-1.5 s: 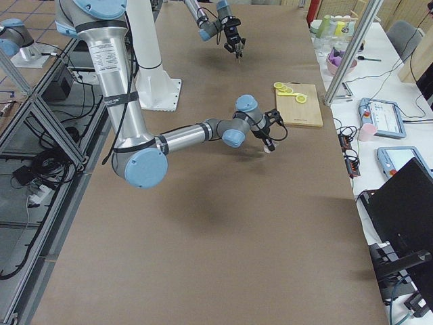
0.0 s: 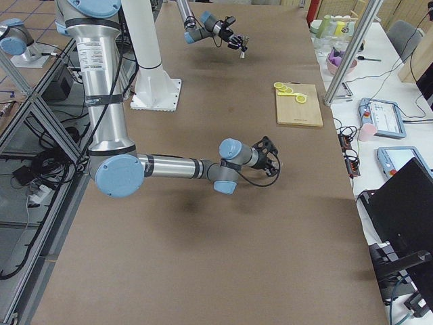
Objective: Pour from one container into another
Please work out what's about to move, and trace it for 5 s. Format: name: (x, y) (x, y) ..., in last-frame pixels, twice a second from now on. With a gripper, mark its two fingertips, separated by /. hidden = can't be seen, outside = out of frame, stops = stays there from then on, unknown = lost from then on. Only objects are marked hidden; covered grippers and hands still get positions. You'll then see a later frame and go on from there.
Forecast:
small clear glass: (273, 167) (271, 165) (269, 163) (268, 162) (267, 161) (265, 160) (264, 160) stops
metal jigger: (244, 47) (242, 46) (240, 45) (239, 45) (238, 48) (237, 50) (237, 51) (237, 53) stops
robot's left gripper: (247, 50)/(245, 52) (247, 45)/(246, 47) (244, 45)/(243, 47) (241, 48)/(240, 50) (241, 50)/(240, 52) (240, 52)/(240, 54) (240, 54)/(240, 55) stops
robot's right gripper: (273, 164)/(278, 171) (271, 164)/(276, 172) (267, 161)/(272, 169) (266, 158)/(271, 166) (265, 157)/(269, 164) (263, 156)/(268, 163) (262, 156)/(266, 163) (259, 152)/(268, 165) (259, 150)/(268, 164) (261, 151)/(270, 165) (266, 146)/(275, 161)

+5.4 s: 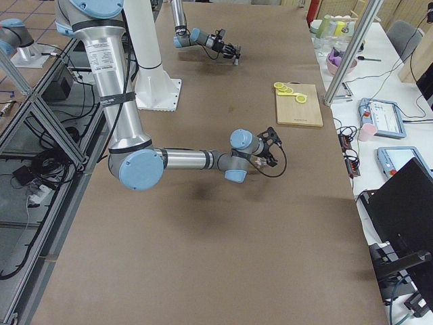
robot's left gripper: (240, 56)/(239, 58) (240, 54)/(237, 60) (239, 52)/(236, 60) (236, 49)/(233, 56) (228, 47)/(224, 54) (224, 40)/(218, 47) (221, 31)/(212, 37) (225, 26)/(215, 33) (232, 29)/(222, 36) (243, 28)/(233, 37) (256, 27)/(246, 37)
robot's right gripper: (267, 147)/(276, 162) (274, 149)/(281, 164) (281, 167)/(287, 184) (268, 198)/(267, 219) (252, 218)/(244, 240) (239, 217)/(230, 238) (222, 223)/(220, 247) (223, 225)/(221, 248) (223, 225)/(224, 249) (221, 226)/(224, 249) (223, 228)/(224, 253)

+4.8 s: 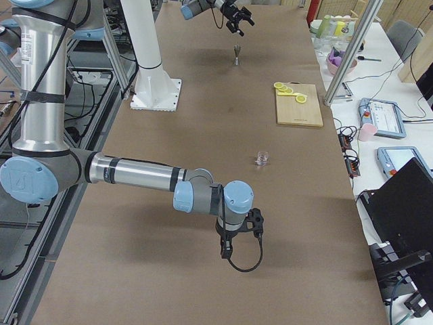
robot's left gripper: (252, 26)/(243, 36) (262, 29)/(252, 39) (267, 25)/(259, 33) (273, 13)/(268, 21) (268, 5)/(264, 11) (251, 1)/(248, 6) outside/(234, 0) stops
robot's right gripper: (222, 228)/(224, 253) (225, 227)/(225, 251) (226, 225)/(226, 249) (228, 223)/(229, 248) (229, 222)/(229, 246) (229, 221)/(229, 245) (228, 221)/(228, 245) (228, 221)/(228, 245) (229, 218)/(232, 241) (231, 214)/(235, 237) (232, 214)/(237, 236)

